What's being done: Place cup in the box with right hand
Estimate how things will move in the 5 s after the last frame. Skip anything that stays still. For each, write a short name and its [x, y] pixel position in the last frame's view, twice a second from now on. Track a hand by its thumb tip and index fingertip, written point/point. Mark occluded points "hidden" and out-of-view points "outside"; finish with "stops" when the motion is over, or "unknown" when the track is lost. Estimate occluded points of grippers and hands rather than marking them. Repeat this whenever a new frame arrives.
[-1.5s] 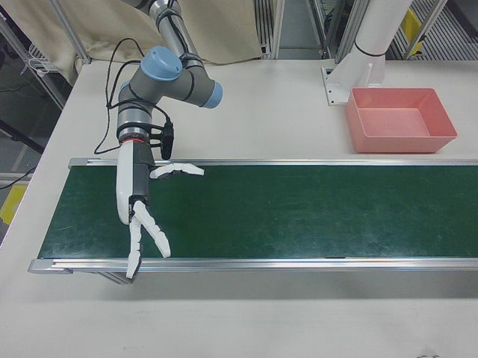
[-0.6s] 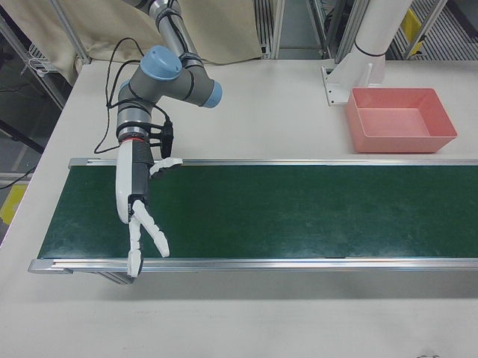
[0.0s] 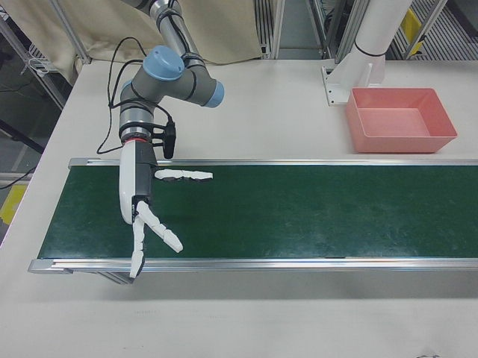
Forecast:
white five-fingered robot hand: [212, 176]/[181, 250] [202, 170]/[175, 253] [192, 165]/[169, 256] [186, 163]/[167, 258] [184, 164]/[168, 257] [187, 164]/[173, 256] [202, 162]/[185, 256] [213, 168]/[195, 252] [225, 174]/[204, 248] [231, 177]/[207, 246] [230, 176]/[205, 248]

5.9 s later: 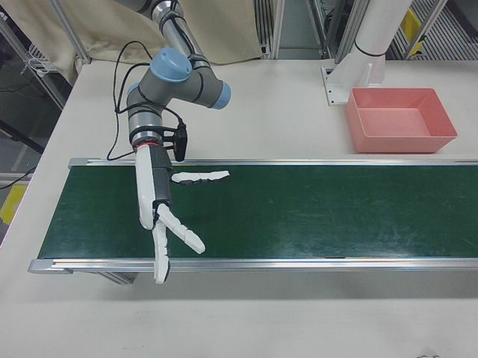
blue plastic cup: hidden hidden [477, 196] [473, 193] [467, 190] [458, 188] [445, 187] [428, 187] [412, 187] [395, 187] [379, 187]
white five-fingered robot hand: [229, 174]/[202, 251] [227, 168]/[199, 255] [225, 163]/[196, 259] [231, 165]/[206, 257] [241, 168]/[219, 254] [260, 164]/[248, 248] [289, 151]/[291, 239] [300, 152]/[297, 234] [310, 153]/[303, 229] [316, 154]/[307, 226] [318, 156]/[309, 226]

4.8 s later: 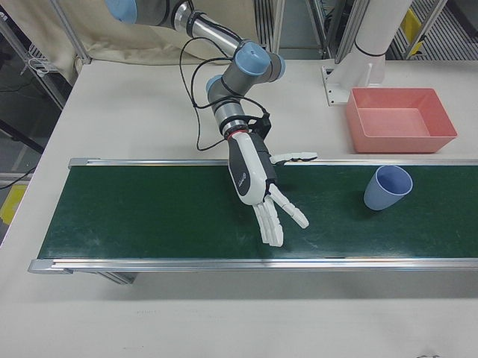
blue plastic cup: [388, 187] [371, 187] [355, 187] [339, 187] [323, 187] [310, 186] [307, 178] [315, 163] [376, 118] [418, 87] [425, 76]
white five-fingered robot hand: [317, 155]/[307, 226] [319, 156]/[310, 226] [321, 157]/[313, 225] [322, 157]/[314, 225] [323, 158]/[315, 225] [317, 165]/[317, 224] [317, 160]/[325, 212] [323, 144]/[340, 189] [377, 101]/[412, 144] [415, 72]/[459, 110] [424, 64]/[462, 94]

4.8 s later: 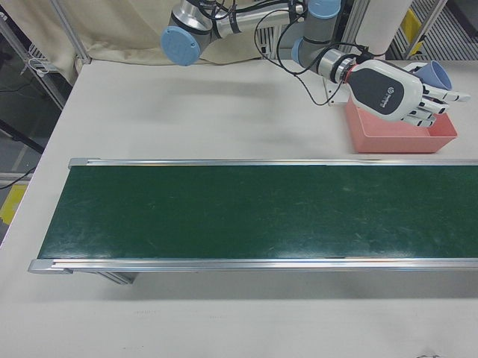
blue plastic cup: [429, 79] [421, 74] [413, 71] [406, 75] [400, 79] [413, 72] [407, 85] [388, 111] stops
white five-fingered robot hand: [427, 65]/[469, 98] [420, 64]/[454, 90] [414, 65]/[442, 85] [409, 70]/[437, 88] [403, 75]/[432, 92] [411, 65]/[454, 84] [409, 55]/[465, 76] [397, 54]/[459, 83] [381, 80]/[439, 128] [338, 114]/[374, 175] [268, 154]/[263, 225]

